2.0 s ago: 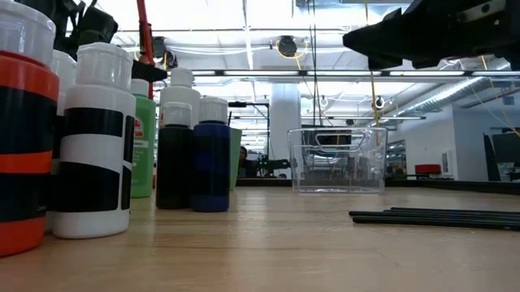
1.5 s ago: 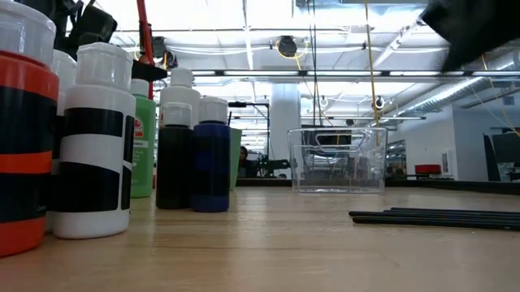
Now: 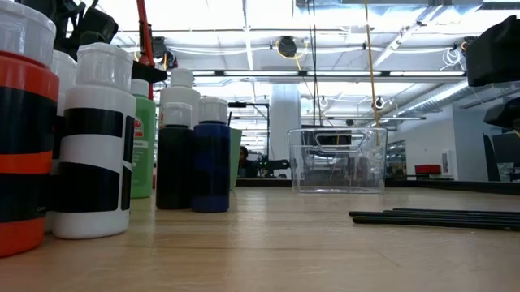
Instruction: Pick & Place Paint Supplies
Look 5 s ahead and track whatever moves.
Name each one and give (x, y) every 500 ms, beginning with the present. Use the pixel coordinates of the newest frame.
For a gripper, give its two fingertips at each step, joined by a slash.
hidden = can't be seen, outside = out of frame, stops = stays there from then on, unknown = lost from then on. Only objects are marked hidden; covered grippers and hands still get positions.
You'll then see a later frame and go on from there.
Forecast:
small black paintbrush with silver ferrule: (468, 212) (435, 187) (390, 175) (350, 191) (326, 201) (326, 201) (325, 201) (318, 201) (333, 137) (276, 166) (249, 182)
robot's left gripper: (175, 81)/(174, 81) (175, 81)/(174, 81) (173, 70)/(173, 69) (165, 57)/(163, 56) (166, 58)/(165, 58) (168, 64)/(167, 63) (168, 64)/(167, 64) (168, 65)/(167, 64) (168, 68)/(167, 68) (170, 49)/(169, 48) (178, 67)/(177, 66)
robot's right gripper: outside (475, 175)/(475, 175) (371, 72)/(371, 72) (322, 78)/(322, 78) (442, 72)/(442, 72) (384, 175)/(382, 179) (372, 212)/(371, 211) (419, 232)/(418, 232) (369, 144)/(369, 144) (323, 33)/(323, 33) (330, 63)/(330, 63)

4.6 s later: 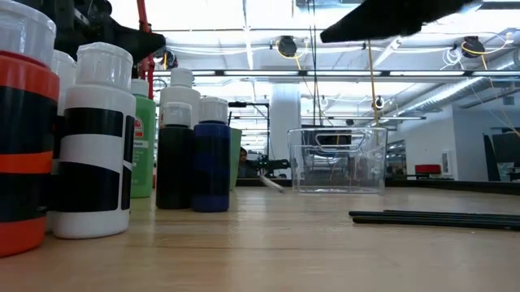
small black paintbrush with silver ferrule: (261, 177) (246, 184) (231, 190) (216, 197) stops
black paintbrush with gold ferrule: (455, 223) (455, 223) (455, 223) (455, 223) (449, 223) (453, 221) (424, 133) (316, 33) (284, 17) (287, 12) (288, 10)
long black paintbrush with copper ferrule: (453, 217) (453, 217) (453, 217) (453, 217) (445, 217) (440, 217) stops
robot's left gripper: (172, 49)/(171, 47) (178, 69)/(177, 67) (178, 69)/(177, 68) (178, 67)/(177, 66) (179, 65)/(177, 65) (178, 66)/(177, 65) (178, 67)/(177, 67) (179, 58)/(178, 57) (233, 35)/(233, 33) outside outside
robot's right gripper: (317, 35)/(317, 35) (346, 56)/(346, 56) outside outside outside outside outside (327, 67)/(327, 67) (294, 68)/(294, 68) (292, 52)/(292, 52) (291, 45)/(291, 45)

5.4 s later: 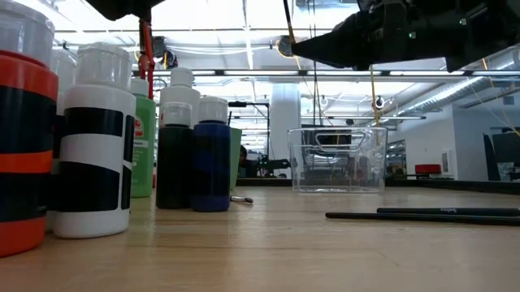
black paintbrush with gold ferrule: (287, 11) (286, 13) (261, 11) (236, 34) (228, 85) (221, 126) hidden (226, 147) stops
robot's left gripper: outside outside outside (234, 25)/(234, 25) (231, 82)/(231, 82) (238, 113)/(238, 113) (239, 112)/(242, 110) (195, 25)/(187, 16) (164, 56)/(164, 56) (164, 86)/(164, 86) (165, 85)/(164, 85)
robot's right gripper: (290, 49)/(290, 49) (290, 52)/(290, 52) (297, 82)/(297, 82) (319, 91)/(318, 91) (319, 90)/(317, 90) (319, 92)/(318, 92) (319, 92)/(318, 92) (322, 97)/(320, 97) (317, 87)/(316, 87) (313, 74)/(312, 74) (313, 75)/(312, 75)

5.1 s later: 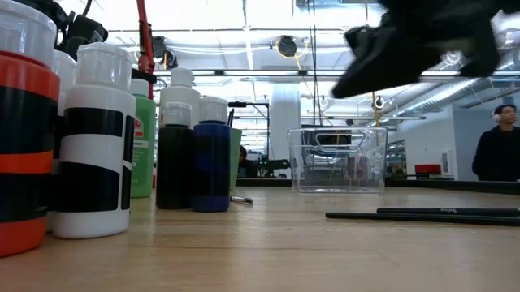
black paintbrush with white lettering: (461, 212) (461, 212) (461, 212) (461, 212) (451, 207) (394, 110) (296, 16) (222, 0) (188, 3) (170, 10) (167, 19)
robot's left gripper: (165, 85)/(164, 85) (165, 81)/(165, 81) (165, 83)/(165, 83) (165, 83)/(164, 83) (165, 84)/(164, 84) (165, 83)/(165, 83) (157, 59)/(155, 59) (148, 33)/(146, 32) (144, 8)/(132, 4) (174, 5)/outside outside
robot's right gripper: (336, 87)/(336, 87) (504, 95)/(500, 97) outside outside outside (450, 142)/(450, 142) (308, 47)/(308, 48) (229, 23)/(229, 23) (210, 24)/(210, 24) (210, 47)/(210, 47) (211, 50)/(211, 50)

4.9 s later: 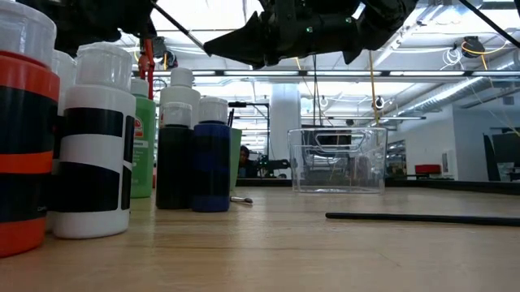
black paintbrush with white lettering: (167, 16) (167, 28) (192, 25) (221, 52) (223, 86) (224, 119) (226, 146) (224, 151) stops
robot's left gripper: outside (168, 10)/(168, 10) (199, 14)/(199, 14) (238, 46)/(238, 46) (244, 101)/(244, 101) (241, 121)/(241, 121) (244, 119)/(248, 119) (202, 62)/(204, 59) (171, 87)/(171, 87) (173, 88)/(173, 88) (174, 83)/(174, 83)
robot's right gripper: (210, 50)/(210, 50) (212, 57)/(212, 57) (288, 101)/(286, 101) (349, 59)/(347, 59) (374, 29)/(373, 30) (374, 33)/(373, 34) (375, 39)/(373, 40) (375, 43)/(373, 43) (372, 45)/(370, 46) (368, 60)/(366, 61) (388, 69)/(388, 69)

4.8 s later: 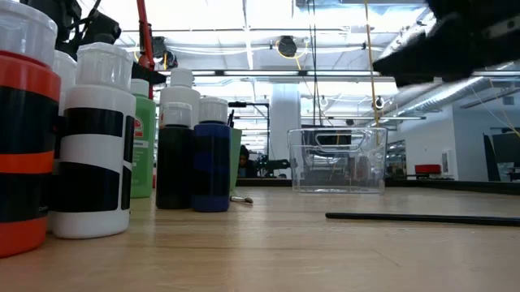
long black paintbrush with copper ferrule: (439, 219) (439, 219) (439, 219) (439, 220) (425, 204) (331, 87) (260, 26) (238, 25) (235, 24) stops
robot's left gripper: (174, 84)/(174, 84) (174, 86)/(174, 85) (174, 86)/(174, 86) (173, 88)/(173, 88) (173, 91)/(173, 90) (174, 83)/(174, 83) (175, 70)/(174, 69) (178, 29)/(177, 28) (211, 15)/(203, 5) (236, 3)/outside (234, 1)/(233, 0)
robot's right gripper: (370, 57)/(370, 57) (496, 48)/(496, 48) outside outside outside (374, 80)/(374, 80) (281, 81)/(281, 81) (258, 67)/(258, 67) stops

